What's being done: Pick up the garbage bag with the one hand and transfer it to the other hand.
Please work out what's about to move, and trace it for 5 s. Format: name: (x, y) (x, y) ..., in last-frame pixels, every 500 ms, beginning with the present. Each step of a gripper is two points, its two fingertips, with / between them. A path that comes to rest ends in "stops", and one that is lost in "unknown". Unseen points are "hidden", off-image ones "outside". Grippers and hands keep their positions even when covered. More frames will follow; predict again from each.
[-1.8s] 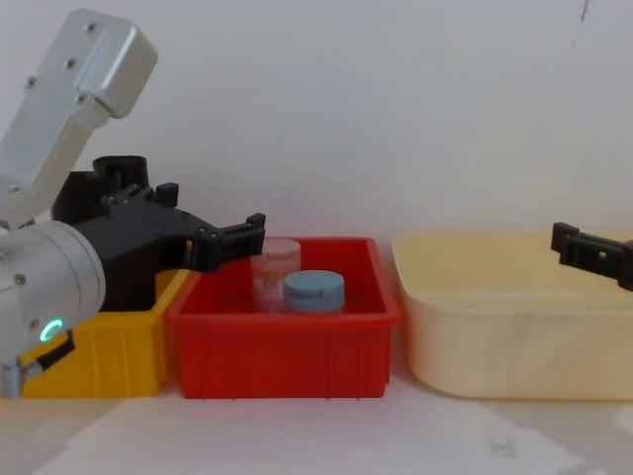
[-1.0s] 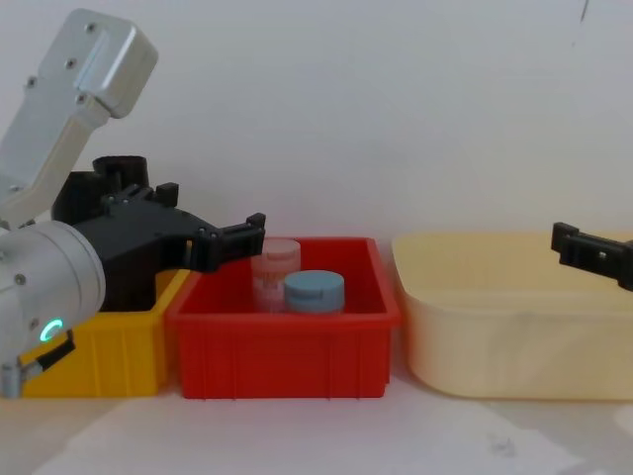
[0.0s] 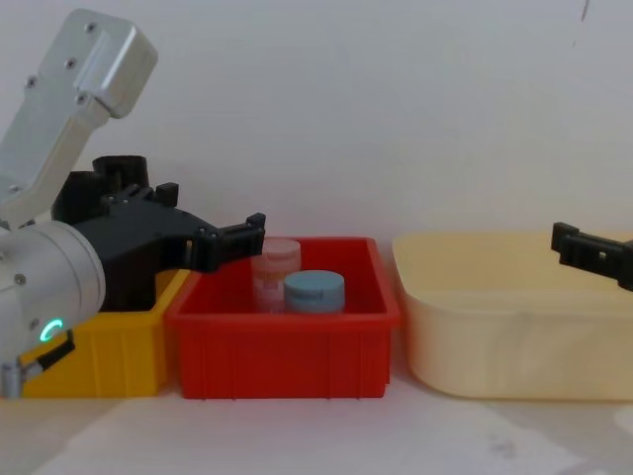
left gripper: (258, 233)/(169, 198) (258, 233)/(169, 198) (256, 231)/(167, 195) (216, 228)/(123, 191) (94, 205)/(34, 174) (0, 175)/(0, 153) outside (65, 199)/(3, 193) (90, 202)/(24, 197) (122, 206)/(52, 201) (133, 208)/(67, 202)
right gripper: (560, 238)/(631, 220) (560, 238)/(631, 220) (548, 234)/(631, 216) (514, 225)/(603, 204) (442, 206)/(528, 180) (377, 191)/(460, 165) (347, 193)/(426, 168) (343, 199)/(419, 174) (341, 200)/(416, 177) stops

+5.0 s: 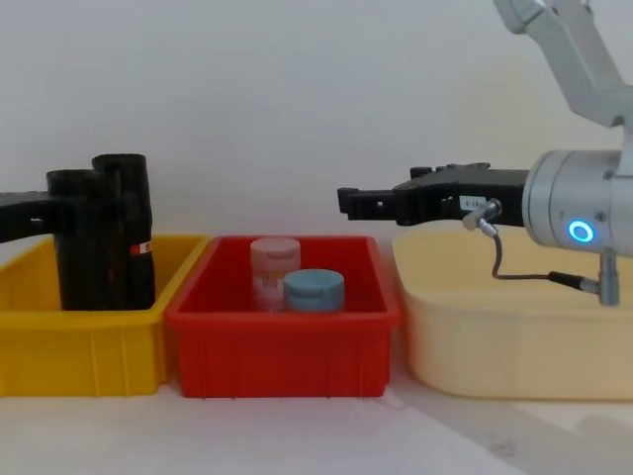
left gripper: (133, 208)/(67, 202) (125, 207)/(95, 204) (122, 207)/(97, 204) (121, 207)/(98, 204) stops
right gripper: (344, 202)/(416, 180) (330, 210)/(401, 187) (302, 238)/(370, 218) (281, 262)/(347, 243) (275, 277)/(337, 257) (273, 284)/(333, 263) (272, 287)/(331, 266) (278, 291)/(332, 271) (283, 288)/(321, 274) (287, 286)/(317, 276) (293, 280)/(319, 271)

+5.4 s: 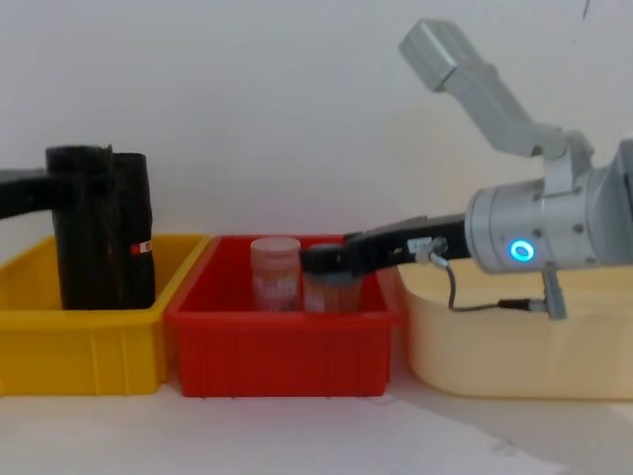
black garbage bag roll: (88, 245) (101, 119) (174, 53) (289, 53) (420, 85) (497, 109) (523, 117) (530, 119) stops
toothpick jar with blue lid: (332, 297) (375, 193) (490, 100) (604, 105) (631, 176) (631, 279) (629, 284) stops
left gripper: (115, 184)/(92, 182) (127, 53)/(105, 59) (190, 0)/(168, 0) (308, 0)/(284, 1) (445, 7)/(419, 12) (527, 33)/(500, 40) (555, 43)/(527, 49) (562, 46)/(534, 52) stops
right gripper: (305, 260)/(331, 252) (352, 152)/(377, 149) (469, 56)/(494, 57) (588, 62)/(609, 63) (629, 105)/(631, 104) (631, 120)/(631, 117) (623, 119)/(631, 116) (598, 119)/(629, 115) (574, 126)/(621, 119) (549, 133)/(612, 124) (527, 134)/(595, 125)

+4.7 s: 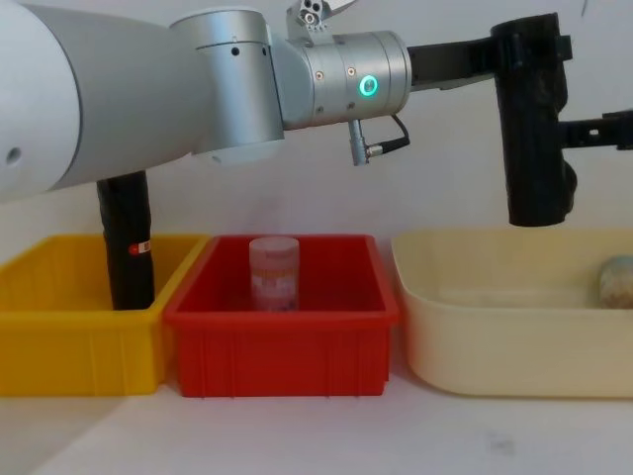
black garbage bag roll: (534, 121) (534, 121) (534, 121) (534, 121) (532, 121) (528, 121) (531, 117) (558, 100) (609, 79) hidden hidden
left gripper: (567, 47)/(538, 53) (567, 47)/(538, 53) (567, 47)/(538, 53) (567, 47)/(538, 53) (568, 47)/(537, 53) (570, 47)/(535, 53) (575, 45)/(527, 54) (583, 42)/(514, 55) stops
right gripper: (539, 136)/(608, 126) (519, 134)/(587, 124) (497, 133)/(563, 123) (482, 132)/(541, 124) (481, 130)/(529, 124) (482, 130)/(517, 125) (486, 127)/(513, 123) (514, 111)/(541, 108) (572, 94)/(598, 91) (597, 94)/(614, 91) (622, 94)/(630, 91)

